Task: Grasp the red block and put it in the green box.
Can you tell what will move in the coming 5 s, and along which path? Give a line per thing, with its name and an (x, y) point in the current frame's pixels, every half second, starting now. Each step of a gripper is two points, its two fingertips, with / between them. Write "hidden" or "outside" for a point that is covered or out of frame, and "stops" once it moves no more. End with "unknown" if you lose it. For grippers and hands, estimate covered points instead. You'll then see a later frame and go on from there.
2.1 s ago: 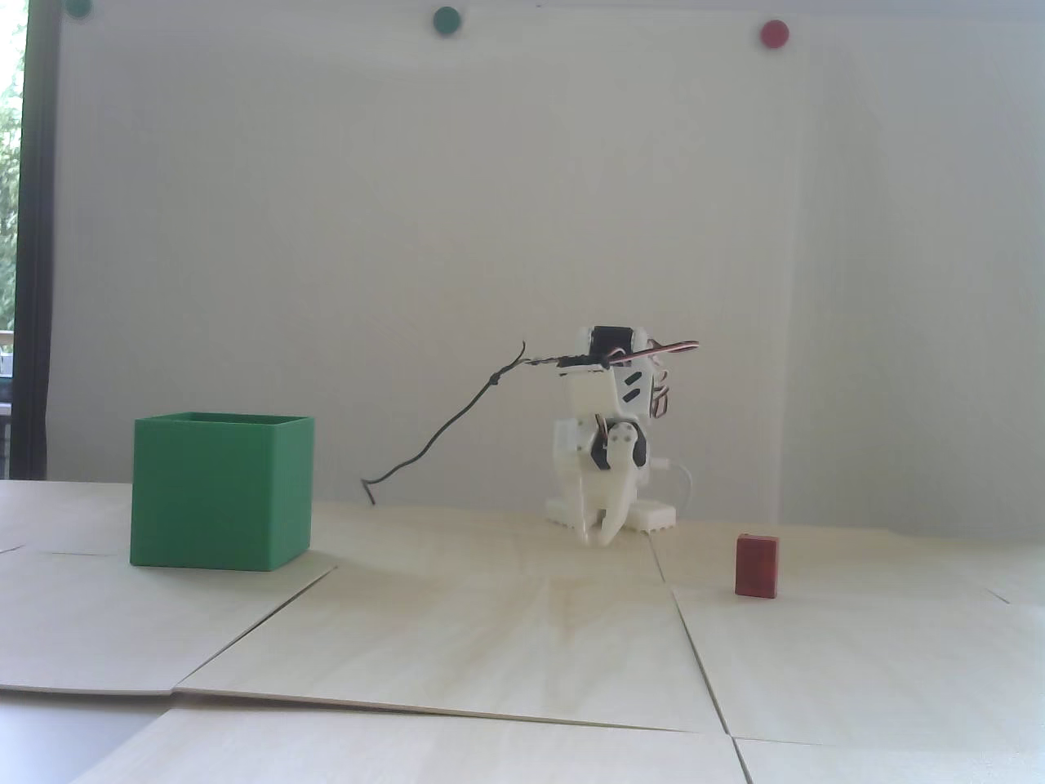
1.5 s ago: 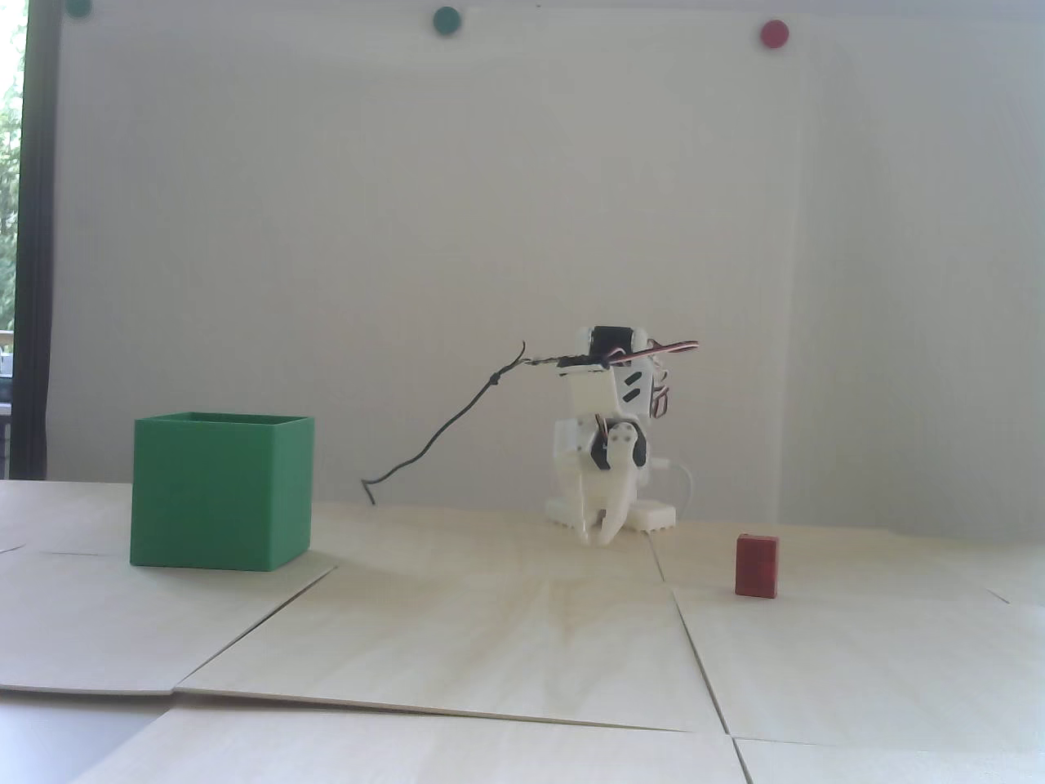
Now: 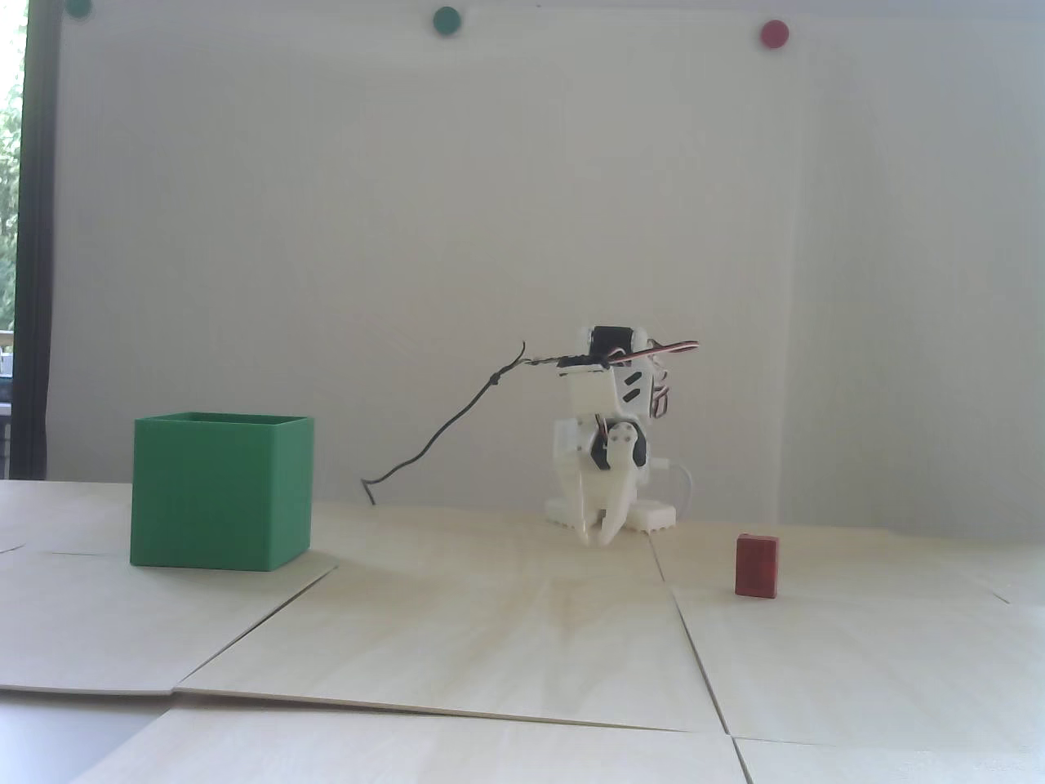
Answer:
gripper: (594, 539)/(594, 539) (594, 539)/(594, 539) (594, 539)/(594, 539) (596, 539)/(596, 539) (627, 481)/(627, 481) (559, 438)/(583, 437) (637, 426)/(665, 425) (737, 414)/(766, 411) (742, 458)/(772, 457) (722, 496)/(753, 496) (721, 509)/(753, 509)

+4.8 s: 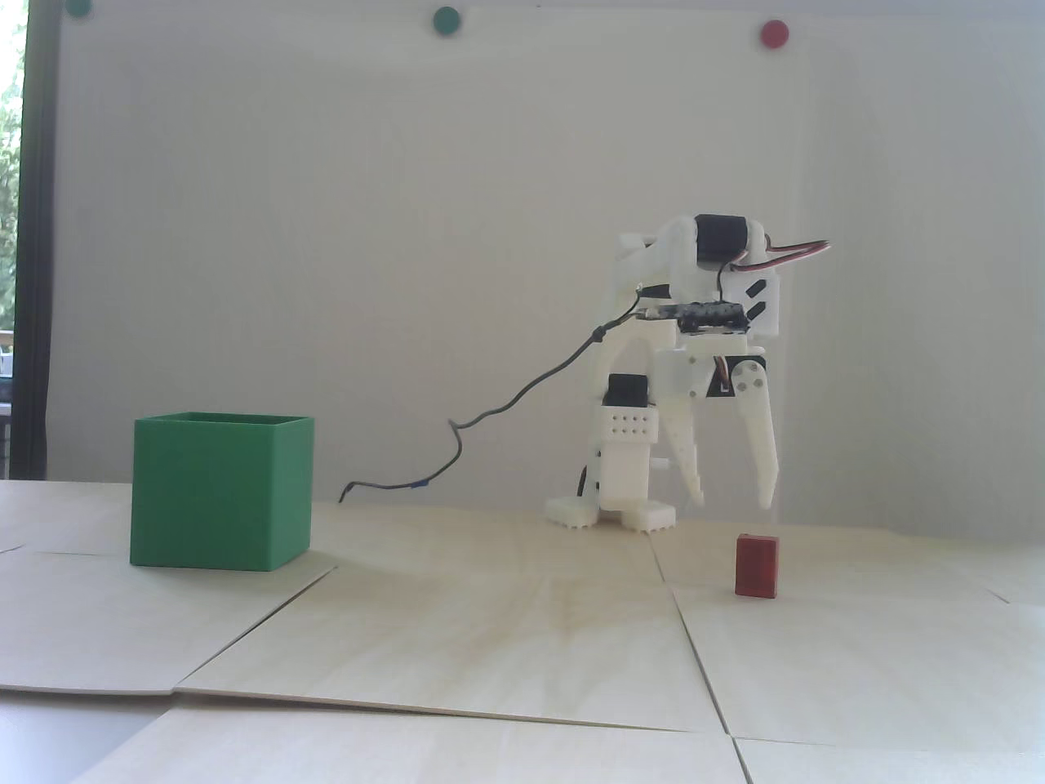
red block: (756, 565) (756, 565) (756, 565) (756, 565) (755, 564) (753, 564) (630, 445) (508, 327) (353, 284) (262, 331) (268, 344)
gripper: (721, 509)/(752, 509) (730, 509)/(774, 510) (736, 510)/(780, 510) (731, 553)/(777, 555) (736, 560)/(782, 562) (729, 598)/(767, 601) (737, 561)/(752, 562) (594, 297)/(608, 294) (345, 303)/(349, 300) (247, 316)/(248, 313) (263, 352)/(266, 349)

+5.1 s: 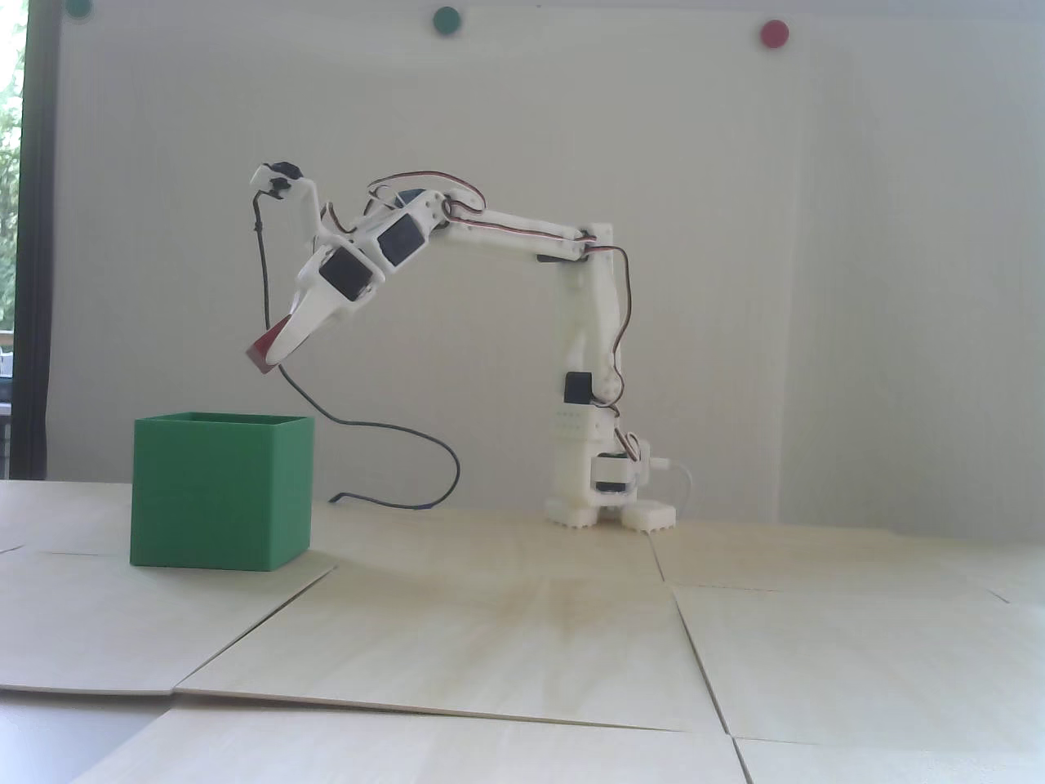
gripper: (268, 353)/(271, 349) (268, 353)/(276, 345) (283, 282)/(294, 270) (485, 386)/(485, 386) (573, 519)/(574, 519) (597, 527)/(597, 527) stops

